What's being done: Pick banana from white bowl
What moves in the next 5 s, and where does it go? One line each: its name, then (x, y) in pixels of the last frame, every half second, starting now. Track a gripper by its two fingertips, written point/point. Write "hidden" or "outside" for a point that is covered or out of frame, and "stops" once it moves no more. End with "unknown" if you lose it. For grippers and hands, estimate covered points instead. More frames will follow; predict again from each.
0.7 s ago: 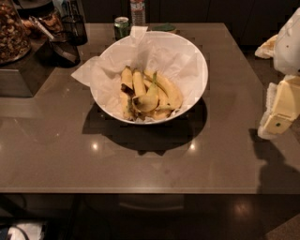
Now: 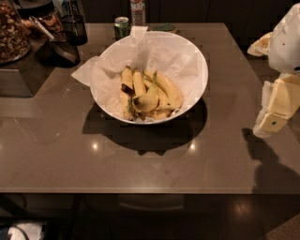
robot gripper: (248, 52)/(257, 134) (214, 39)/(240, 126) (196, 39)/(225, 123) (186, 45)/(211, 124) (176, 51)/(198, 125) (166, 57)/(188, 130) (150, 68)/(172, 136) (139, 78)/(160, 141) (137, 85)/(151, 134) (134, 96)/(142, 126) (133, 101)/(141, 125)

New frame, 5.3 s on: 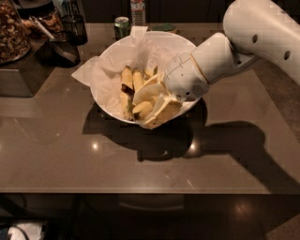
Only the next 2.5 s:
yellow banana with green stem: (146, 99) (146, 97) (145, 91) (145, 85) (138, 99) (131, 113)
robot gripper: (133, 102)/(141, 125) (134, 99)/(141, 120) (133, 89)/(137, 107) (131, 80)/(133, 99) (122, 94)/(126, 116) (114, 108)/(120, 133)

